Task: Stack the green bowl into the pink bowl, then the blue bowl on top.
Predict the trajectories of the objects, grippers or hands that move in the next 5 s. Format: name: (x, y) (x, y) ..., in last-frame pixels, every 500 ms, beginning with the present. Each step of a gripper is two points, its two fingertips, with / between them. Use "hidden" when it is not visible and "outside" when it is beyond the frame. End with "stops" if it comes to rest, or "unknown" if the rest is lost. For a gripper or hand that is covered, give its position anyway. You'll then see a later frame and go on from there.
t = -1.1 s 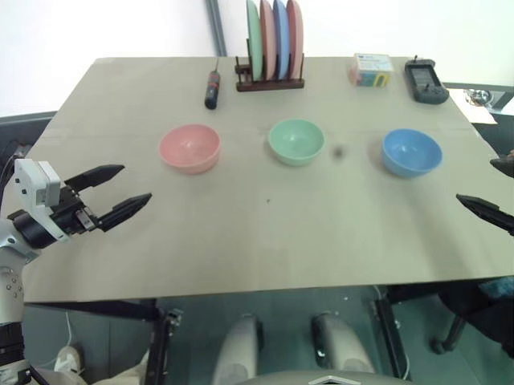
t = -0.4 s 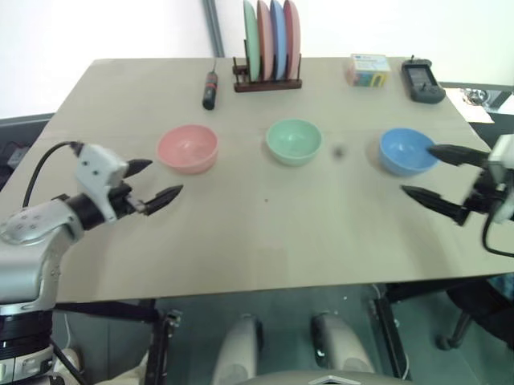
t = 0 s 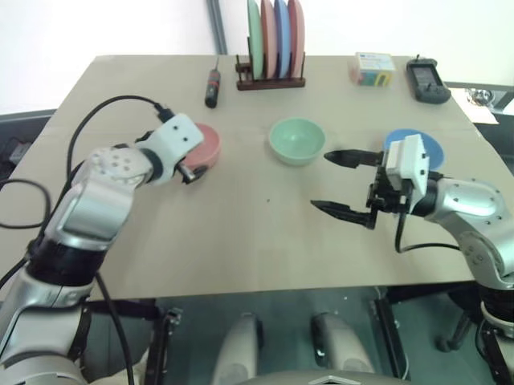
pink bowl: (190, 148) (190, 148) (188, 143) (240, 176) (272, 201) stops
green bowl: (295, 142) (295, 142) (295, 142) (295, 142) (295, 142) (293, 142) (290, 142) (285, 142) (273, 174) (273, 185) (273, 195)
left gripper: (191, 148)/(208, 167) (195, 145)/(208, 164) (199, 152)/(211, 167) (245, 183)/(246, 207) (256, 187)/(258, 224) (206, 173)/(219, 211) (160, 191)/(178, 227) (151, 201)/(165, 242) (138, 206)/(148, 249) (155, 199)/(161, 243) (172, 192)/(173, 236)
right gripper: (324, 156)/(310, 201) (302, 152)/(285, 196) (312, 139)/(289, 174) (355, 150)/(328, 183) (381, 147)/(352, 178) (342, 133)/(326, 166) (295, 144)/(290, 176) (292, 160)/(286, 181) (271, 188)/(274, 205) (323, 171)/(317, 186) (374, 154)/(360, 168)

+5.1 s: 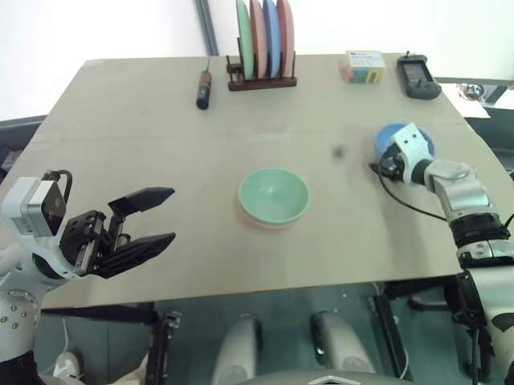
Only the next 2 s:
blue bowl: (405, 148) (359, 125) (280, 181) (268, 195) (270, 194)
left gripper: (175, 190)/(176, 234) (176, 193)/(176, 237) (159, 211)/(158, 254) (145, 218)/(155, 258) (133, 221)/(157, 257)
right gripper: (385, 151)/(369, 164) (354, 141)/(335, 151) (272, 187)/(266, 205) (313, 189)/(306, 210) (384, 175)/(372, 199)

